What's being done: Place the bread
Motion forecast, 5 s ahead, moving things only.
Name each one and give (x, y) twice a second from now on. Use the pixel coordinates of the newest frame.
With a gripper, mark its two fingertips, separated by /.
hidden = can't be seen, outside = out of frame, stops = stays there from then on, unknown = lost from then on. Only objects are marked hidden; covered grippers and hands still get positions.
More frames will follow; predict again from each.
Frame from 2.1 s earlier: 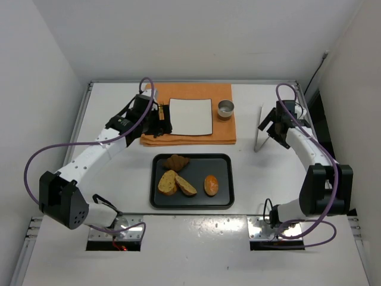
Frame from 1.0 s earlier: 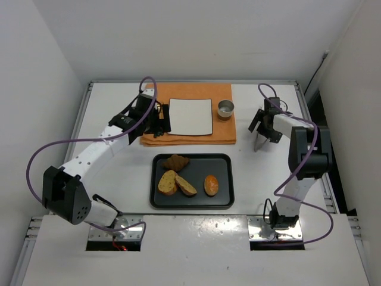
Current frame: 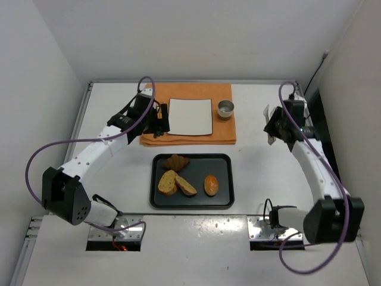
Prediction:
metal tongs: (271, 124) (248, 159) (232, 170) (223, 170) (221, 184) (220, 193) (216, 182) (201, 140) (191, 116) (189, 115) (198, 131)
oval golden bread roll: (211, 185) (211, 185) (211, 185) (211, 185) (211, 185) (211, 185) (206, 169) (193, 123) hidden hidden (184, 106)
robot's left gripper: (147, 127)/(168, 126) (144, 125)/(165, 123) (143, 126)/(164, 123) (144, 127)/(164, 124) (144, 127)/(164, 125) (143, 127)/(164, 125) (143, 127)/(164, 125) (128, 131)/(147, 124) (127, 133)/(146, 125) (124, 133)/(143, 124) (123, 133)/(142, 125)
robot's right gripper: (266, 128)/(273, 130) (247, 162)/(254, 164) (233, 175)/(240, 175) (222, 174)/(232, 172) (222, 187)/(234, 184) (220, 197)/(233, 193) (218, 191)/(225, 189) (197, 139)/(204, 137) (188, 118)/(194, 117) (184, 120)/(194, 117) (201, 135)/(211, 132)

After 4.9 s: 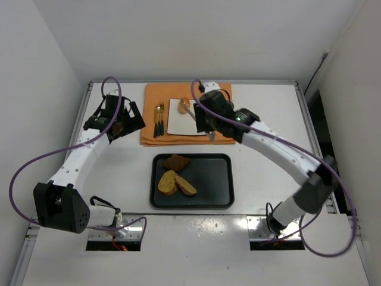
metal tongs: (199, 121) (195, 164) (192, 174) (195, 167) (197, 159) (196, 136) (203, 126) (204, 127) (206, 122) (220, 111) (255, 105)
brown croissant: (176, 163) (176, 163) (175, 163) (181, 152) (187, 141) (189, 114) hidden hidden hidden (205, 116) (205, 116)
robot's right gripper: (198, 124)/(208, 122) (195, 174)/(205, 169) (193, 179)/(196, 177) (196, 169)/(198, 168) (199, 164)/(201, 163) (197, 136)/(200, 135) (201, 125)/(204, 124) (201, 129)/(205, 129) (201, 125)/(207, 124) (211, 117)/(217, 116) (256, 109)/(262, 110)

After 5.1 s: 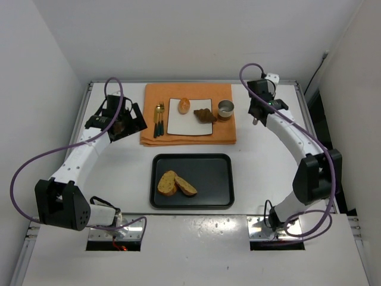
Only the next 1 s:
metal tongs: (260, 104) (265, 119) (267, 126)
robot's right gripper: (257, 109)/(263, 110) (263, 116)/(276, 120) (268, 104)/(288, 114)

